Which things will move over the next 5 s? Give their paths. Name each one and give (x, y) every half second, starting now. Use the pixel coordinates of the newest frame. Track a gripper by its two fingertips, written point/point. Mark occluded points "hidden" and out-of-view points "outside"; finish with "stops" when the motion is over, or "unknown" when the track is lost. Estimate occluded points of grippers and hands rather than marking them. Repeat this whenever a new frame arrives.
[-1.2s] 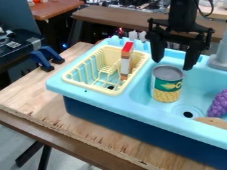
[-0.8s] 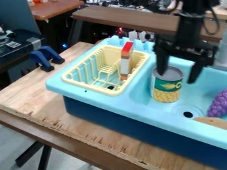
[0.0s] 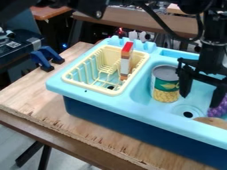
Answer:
purple toy grapes: (220, 103) (220, 103) (220, 103) (218, 101) (216, 103) (207, 100) (163, 77) (120, 53) (102, 50) (96, 55) (95, 64)
black robot gripper: (184, 97)/(212, 108) (192, 94)/(220, 105) (198, 103)/(225, 113) (201, 108)/(226, 117) (201, 110)/(225, 119) (192, 107)/(215, 116) (148, 86)/(173, 95) (104, 65)/(132, 75) (89, 61)/(114, 67) (85, 66)/(107, 69) (83, 72)/(105, 75)

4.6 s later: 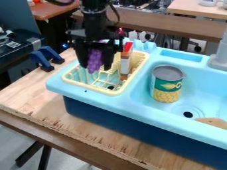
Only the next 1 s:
purple toy grapes: (96, 57) (95, 66) (95, 74)
black robot gripper: (85, 67)/(106, 70) (83, 73)/(105, 76) (81, 79)/(103, 83)

